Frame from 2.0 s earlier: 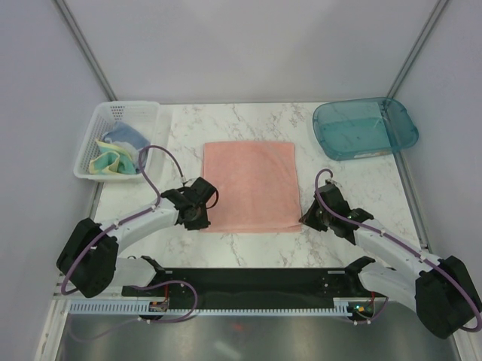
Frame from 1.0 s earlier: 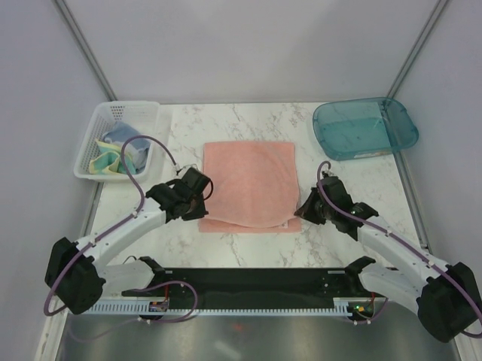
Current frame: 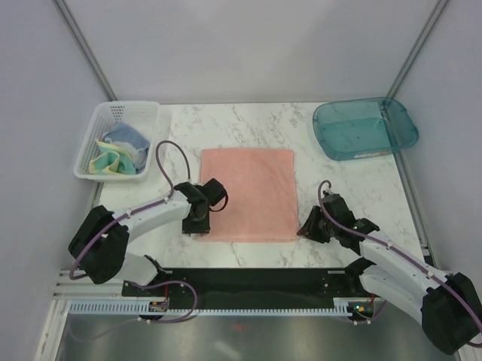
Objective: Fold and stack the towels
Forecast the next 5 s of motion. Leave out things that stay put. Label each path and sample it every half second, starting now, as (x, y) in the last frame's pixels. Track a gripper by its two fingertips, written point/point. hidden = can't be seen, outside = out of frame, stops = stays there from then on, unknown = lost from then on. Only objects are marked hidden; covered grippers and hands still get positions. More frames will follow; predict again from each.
robot's left gripper: (191, 234)/(200, 234) (191, 160)/(207, 157) (204, 149)/(213, 147) (199, 152)/(210, 150) (202, 138)/(213, 138) (201, 146)/(210, 147) (204, 148)/(210, 149) (204, 148)/(209, 149) (202, 149)/(209, 150) (203, 151)/(205, 152) (205, 144)/(205, 144)
robot's right gripper: (298, 234)/(302, 235) (285, 172)/(291, 173) (286, 148)/(289, 148) (285, 154)/(292, 153) (283, 144)/(293, 141) (283, 152)/(290, 150) (286, 152)/(293, 149) (286, 152)/(291, 150) (287, 152)/(292, 150) (287, 152)/(291, 150) (290, 148)/(290, 148)

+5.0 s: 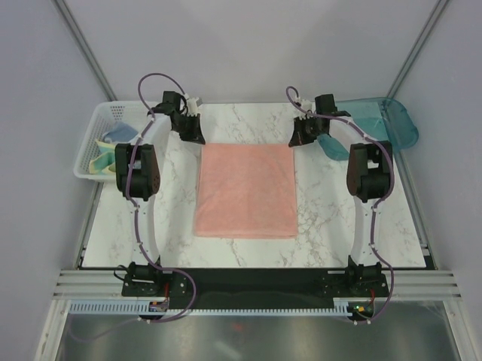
pink towel: (246, 191) (254, 135) (260, 145) (261, 155) (253, 163) (249, 166) (250, 173) (251, 181) (252, 186) stops
robot's left gripper: (205, 143)/(205, 143) (195, 99)/(195, 99) (193, 111)/(193, 111) (188, 100)/(188, 100) (208, 125)/(208, 125) (203, 124)/(203, 124) (202, 142)/(202, 142) (201, 158)/(201, 158) (202, 177)/(202, 177) (198, 186)/(201, 186) (188, 185)/(200, 185)
robot's right gripper: (290, 145)/(290, 145) (303, 91)/(303, 91) (319, 102)/(319, 102) (322, 96)/(322, 96) (285, 128)/(285, 128) (289, 121)/(289, 121) (297, 139)/(297, 139) (303, 155)/(303, 155) (304, 182)/(304, 182) (299, 201)/(300, 201) (302, 198)/(311, 200)

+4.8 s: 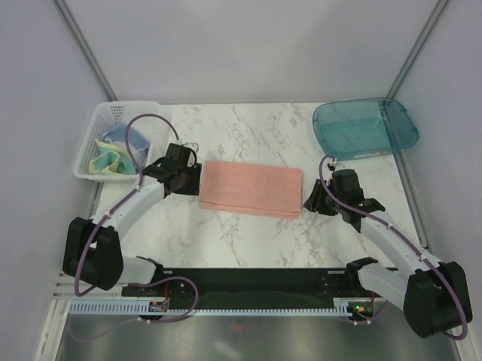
pink towel: (252, 190) (252, 190) (252, 190) (252, 190) (252, 190) (252, 192) (252, 197) stops
robot's left gripper: (186, 190)/(198, 191) (194, 201)/(208, 200) (197, 205)/(208, 203) (197, 200)/(208, 198) (200, 198)/(209, 196) (206, 199)/(206, 199) (204, 198)/(204, 198) (203, 218)/(203, 218) (191, 199)/(202, 197) (200, 201)/(209, 199) (199, 204)/(208, 202)
robot's right gripper: (304, 205)/(313, 206) (297, 207)/(306, 211) (296, 210)/(299, 211) (299, 211)/(303, 212) (300, 210)/(303, 212) (301, 211)/(302, 212) (302, 206)/(302, 206) (301, 220)/(301, 220) (295, 206)/(311, 211) (286, 201)/(303, 205) (284, 200)/(292, 202)

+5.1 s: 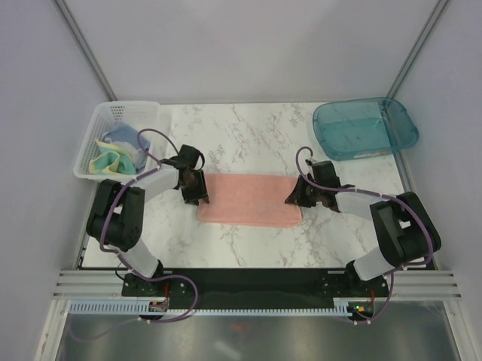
pink towel: (250, 200) (254, 180) (278, 156) (307, 134) (327, 125) (339, 120) (355, 116) (360, 117) (363, 118) stops
robot's left gripper: (199, 204)/(208, 202) (193, 181)/(209, 176) (182, 188)/(205, 184) (184, 189)/(208, 187) (184, 189)/(208, 188) (186, 190)/(210, 190) (187, 190)/(211, 191) (190, 192)/(213, 193) (191, 193)/(214, 193) (190, 188)/(214, 189) (188, 188)/(213, 189)
robot's right gripper: (287, 202)/(289, 202) (285, 163)/(285, 163) (303, 137)/(303, 137) (340, 111)/(340, 111) (363, 108)/(363, 108) (378, 112)/(378, 112) (396, 110)/(396, 110) (396, 112)/(396, 112) (394, 109)/(406, 110) (382, 102)/(383, 103) (355, 134)/(355, 134)

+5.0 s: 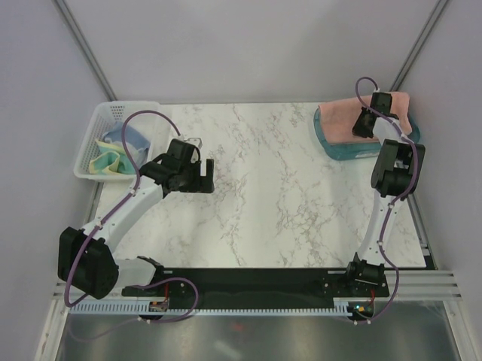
yellow and teal towel: (112, 159) (112, 159) (112, 159) (112, 159) (112, 159) (114, 161) (169, 112) (235, 176) (238, 189) (241, 193) (248, 199)
robot's left gripper: (188, 188)/(213, 189) (188, 188)/(213, 188) (188, 187)/(213, 187) (166, 116)/(193, 111) (97, 159)/(117, 145) (110, 160)/(110, 160) (180, 79)/(180, 79) (219, 163)/(219, 163) (209, 204)/(214, 202) (198, 201)/(210, 196) (184, 196)/(202, 187)
robot's right gripper: (355, 134)/(355, 134) (355, 140)/(355, 140) (355, 135)/(360, 137) (332, 96)/(355, 104) (289, 141)/(309, 145) (287, 140)/(307, 143) (288, 139)/(308, 141) (290, 155)/(309, 156) (263, 188)/(273, 187) (244, 177)/(253, 175) (270, 197)/(276, 196)

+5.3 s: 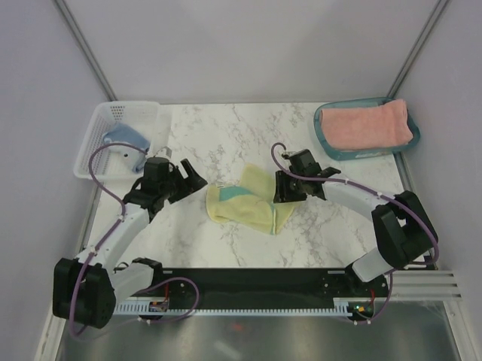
yellow and teal towel: (252, 202) (252, 202) (252, 202) (254, 202) (257, 204) (259, 205) (259, 193) (254, 190) (246, 211) stops
robot's left gripper: (188, 191)/(205, 182) (198, 195)/(214, 186) (213, 191)/(218, 188) (217, 183)/(217, 183) (222, 216)/(222, 216) (225, 236)/(225, 236) (221, 206)/(221, 206) (215, 203)/(215, 203) (208, 225)/(208, 225) (207, 227)/(207, 227) (208, 229)/(208, 229)
robot's right gripper: (274, 201)/(285, 200) (261, 191)/(274, 191) (258, 197)/(268, 198) (270, 192)/(281, 192) (261, 196)/(272, 195) (255, 206)/(264, 205) (260, 183)/(260, 183) (269, 205)/(269, 205) (259, 215)/(267, 211) (267, 231)/(275, 228) (266, 229)/(272, 227)

